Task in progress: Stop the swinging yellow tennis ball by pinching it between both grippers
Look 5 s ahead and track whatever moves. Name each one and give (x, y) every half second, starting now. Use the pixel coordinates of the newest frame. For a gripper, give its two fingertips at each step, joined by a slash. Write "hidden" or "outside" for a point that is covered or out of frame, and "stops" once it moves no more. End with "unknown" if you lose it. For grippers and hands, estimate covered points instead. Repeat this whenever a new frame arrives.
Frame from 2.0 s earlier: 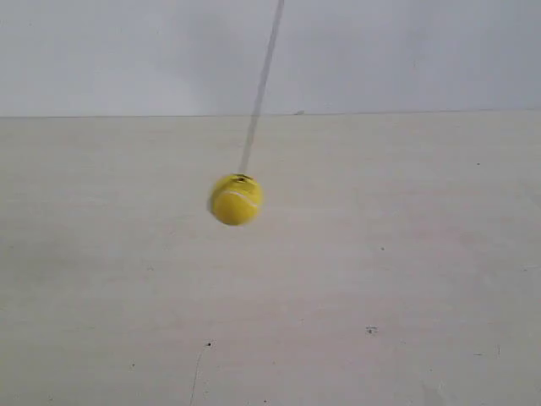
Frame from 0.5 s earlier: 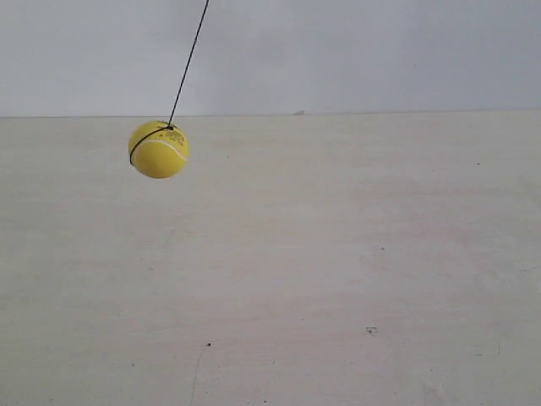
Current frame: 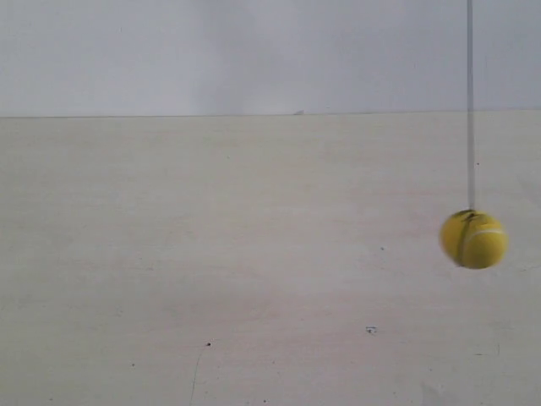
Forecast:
yellow tennis ball: (473, 239) (386, 167) (239, 153) (302, 158) (335, 203) (344, 179) (390, 184) (376, 175) (317, 200) (355, 230) (343, 222)
robot's left gripper: outside (18, 116)/(22, 118) (111, 163)/(114, 166) (174, 173)/(176, 176) (194, 187)/(194, 191) (211, 184)/(211, 188) (213, 189)/(214, 192) (219, 187)/(220, 190) (221, 183)/(222, 186) (248, 188)/(248, 192) (252, 187)/(252, 190)
robot's right gripper: outside outside (422, 188)/(422, 188) (386, 191)/(386, 191) (360, 196)/(360, 196) (351, 197)/(351, 197) (358, 204)/(358, 204) (373, 214)/(373, 214) (371, 212)/(371, 212) (354, 204)/(354, 204) (353, 204)/(353, 204)

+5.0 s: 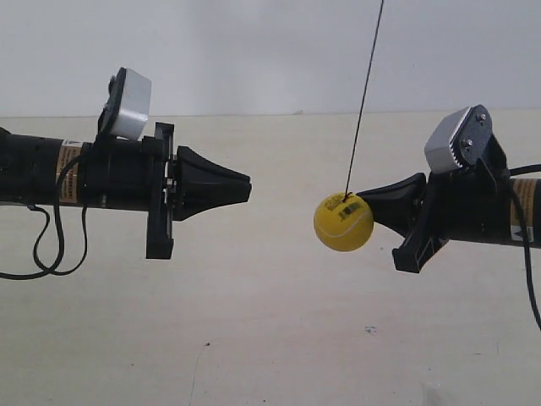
yellow tennis ball: (343, 222) (331, 207) (326, 196) (332, 197) (336, 220) (343, 234) (334, 217) (328, 214) (328, 220) (330, 229) (340, 240)
robot's left gripper: (252, 187)/(252, 190) (270, 203)/(270, 207) (277, 205)/(278, 209) (284, 210)/(284, 213) (285, 201)/(286, 204) (290, 215)/(290, 218) (311, 229)/(312, 232) (305, 228)/(306, 232) (302, 216)/(303, 219) stops

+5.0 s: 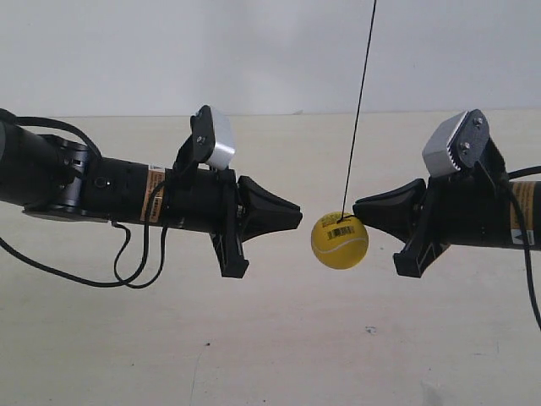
yellow tennis ball: (340, 240) (334, 233) (334, 225) (334, 228) (333, 227) (334, 229) (337, 234) (341, 239) (331, 228) (345, 244) (335, 238)
robot's left gripper: (302, 216)/(303, 219) (305, 219)/(306, 222) (314, 226)/(315, 229) (315, 227)/(316, 231) (311, 228)/(312, 231) (310, 230)/(310, 233) (301, 227)/(302, 230) (293, 215)/(294, 218) (268, 179)/(269, 182) (193, 53)/(196, 56) outside
robot's right gripper: (353, 212)/(353, 212) (357, 217)/(357, 217) (358, 217)/(358, 217) (357, 218)/(357, 218) (357, 218)/(357, 218) (360, 221)/(360, 221) (369, 214)/(369, 214) (376, 202)/(376, 202) (386, 161)/(386, 161) (423, 78)/(423, 78) outside

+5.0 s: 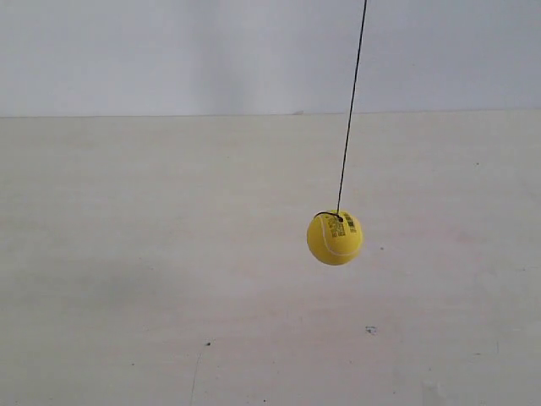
yellow tennis ball: (335, 238) (326, 228) (357, 252) (353, 249) (349, 245) (341, 238) (346, 238) (354, 244) (346, 235) (354, 238) (353, 242)

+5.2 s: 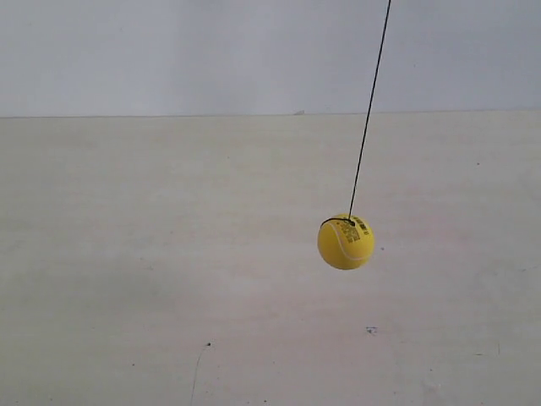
yellow tennis ball: (346, 241) (346, 239) (347, 236) (355, 247) (359, 247) (343, 251) (342, 255) (350, 254) (334, 257) (346, 272) (332, 267)

